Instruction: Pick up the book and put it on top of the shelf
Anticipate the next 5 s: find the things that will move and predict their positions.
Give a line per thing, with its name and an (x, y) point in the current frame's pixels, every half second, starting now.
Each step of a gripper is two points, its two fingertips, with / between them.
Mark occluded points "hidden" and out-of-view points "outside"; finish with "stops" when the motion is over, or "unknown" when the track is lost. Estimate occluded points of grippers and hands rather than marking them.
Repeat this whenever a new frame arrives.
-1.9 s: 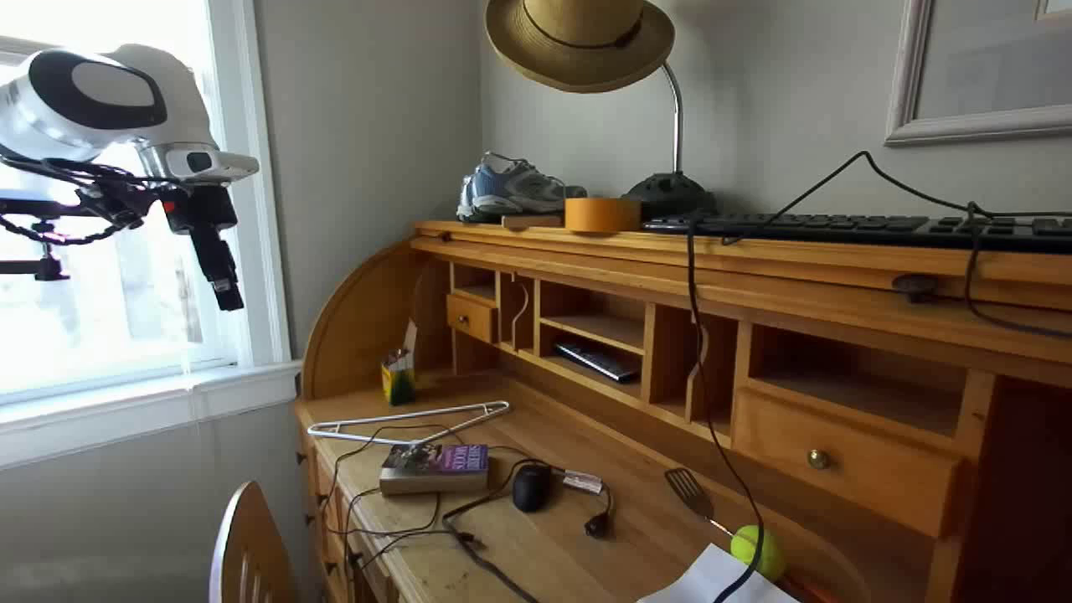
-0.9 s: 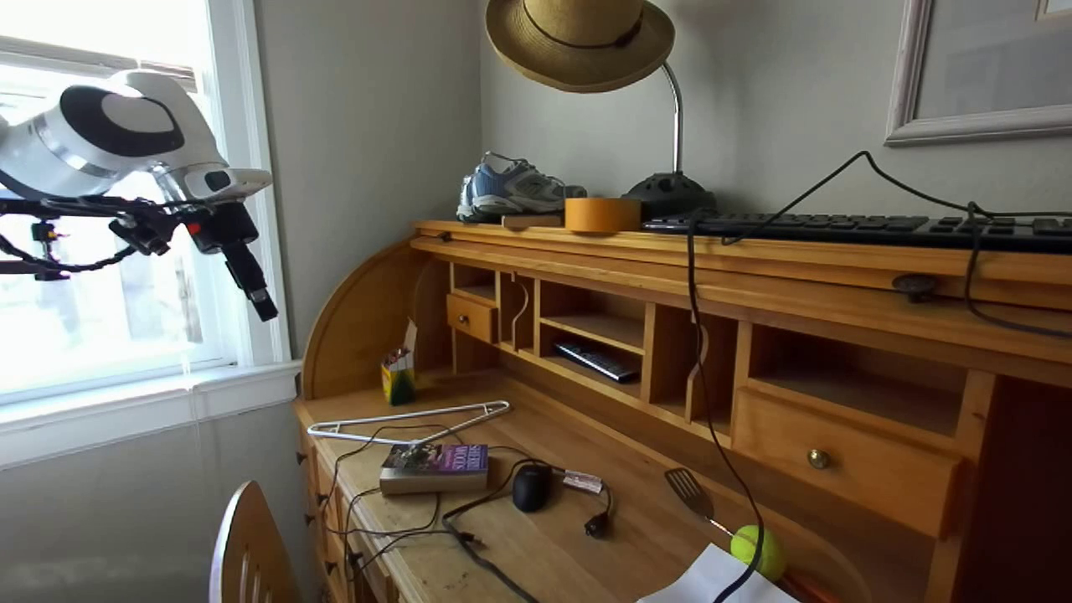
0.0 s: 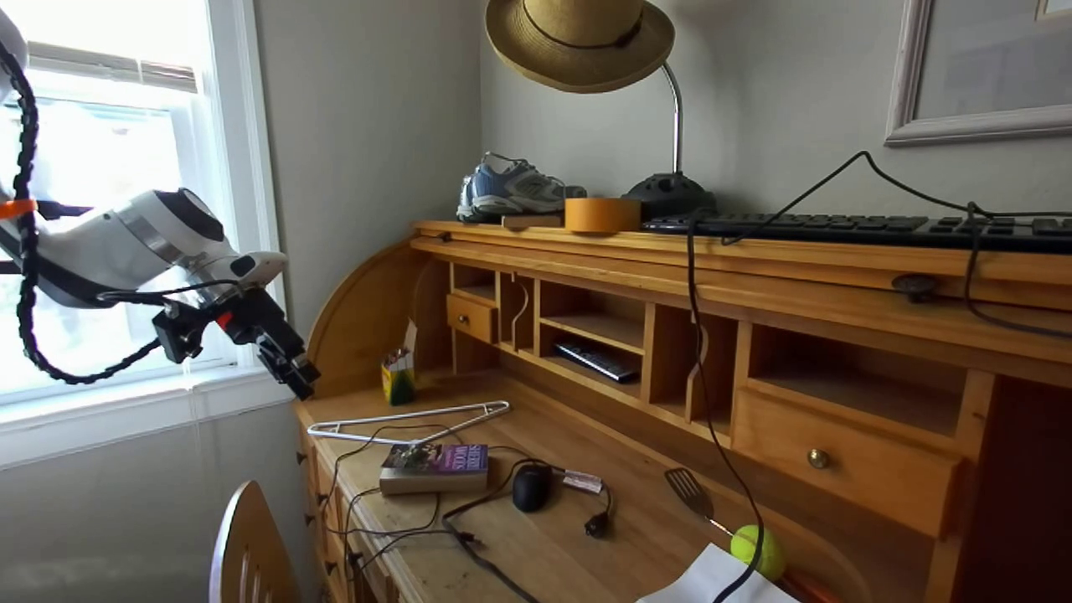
gripper: (318, 379)/(312, 396) (320, 383)/(313, 400) (346, 387)/(333, 412) (363, 410)/(349, 436) (366, 413)/(350, 439) (383, 423)/(364, 450) (403, 433)/(383, 461) (416, 432)/(396, 463) (421, 430)/(403, 462) (422, 435)/(406, 463) (421, 442)/(408, 464)

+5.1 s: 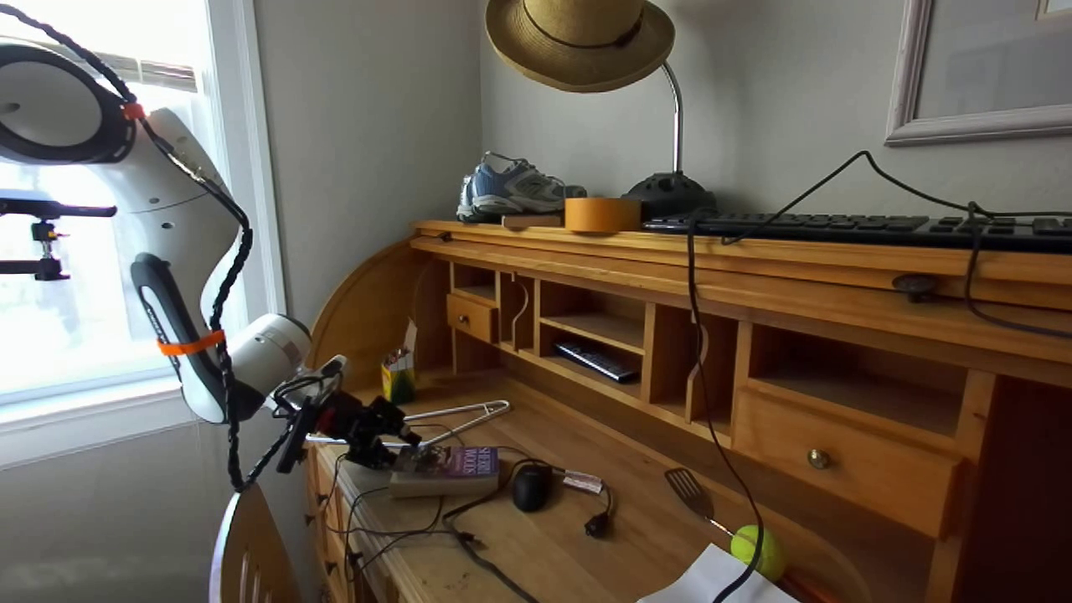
purple paperback book: (446, 471) (447, 470) (453, 468) (457, 467) (454, 464) (443, 405) (419, 356) (405, 272) (415, 176) (451, 143) (479, 141)
gripper: (421, 442)/(408, 464) (423, 435)/(410, 460) (426, 425)/(415, 451) (427, 432)/(421, 445) (424, 429)/(422, 438) (411, 377)/(412, 383) (382, 330)/(387, 335) (358, 254)/(365, 260) (359, 168)/(368, 179) (398, 129)/(404, 144) (433, 135)/(437, 151)

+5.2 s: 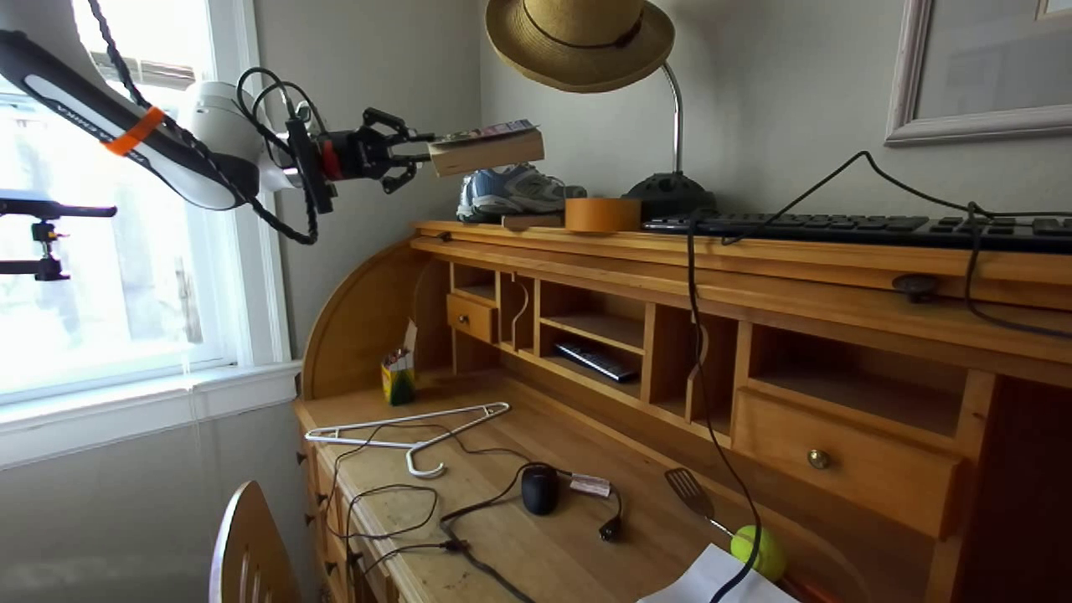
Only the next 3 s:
purple paperback book: (486, 147) (493, 155) (526, 162) (552, 182) (558, 202) stops
gripper: (434, 137)/(438, 154) (441, 145)/(444, 161) (477, 158)/(479, 173) (506, 176)/(507, 191) (518, 191)/(517, 207) (499, 158)/(497, 200) (445, 167)/(427, 209)

